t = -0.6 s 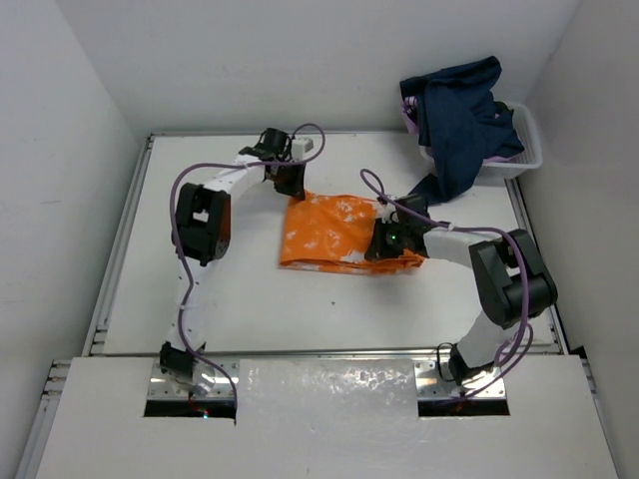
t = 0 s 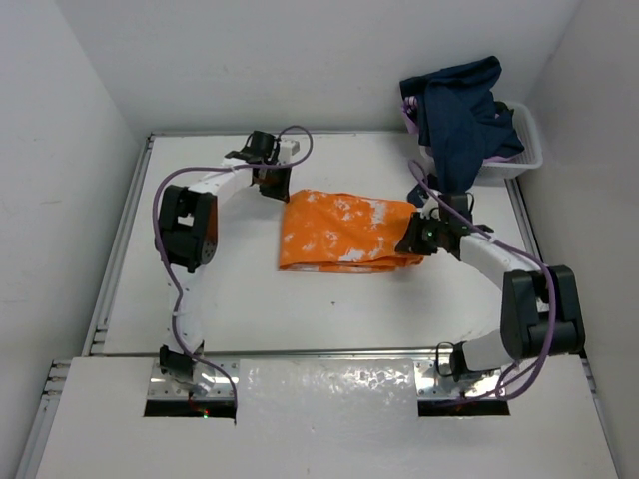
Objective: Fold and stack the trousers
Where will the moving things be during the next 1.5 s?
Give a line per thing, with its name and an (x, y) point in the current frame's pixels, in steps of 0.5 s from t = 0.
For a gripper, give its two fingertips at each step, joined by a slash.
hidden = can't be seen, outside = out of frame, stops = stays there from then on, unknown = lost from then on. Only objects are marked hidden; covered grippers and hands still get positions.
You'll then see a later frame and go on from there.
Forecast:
robot's left gripper: (287, 199)/(287, 199) (284, 198)/(284, 198) (267, 187)/(273, 188) (192, 189)/(200, 188)
robot's right gripper: (396, 249)/(398, 249) (401, 262)/(402, 262) (441, 220)/(467, 235) (487, 242)/(508, 267)

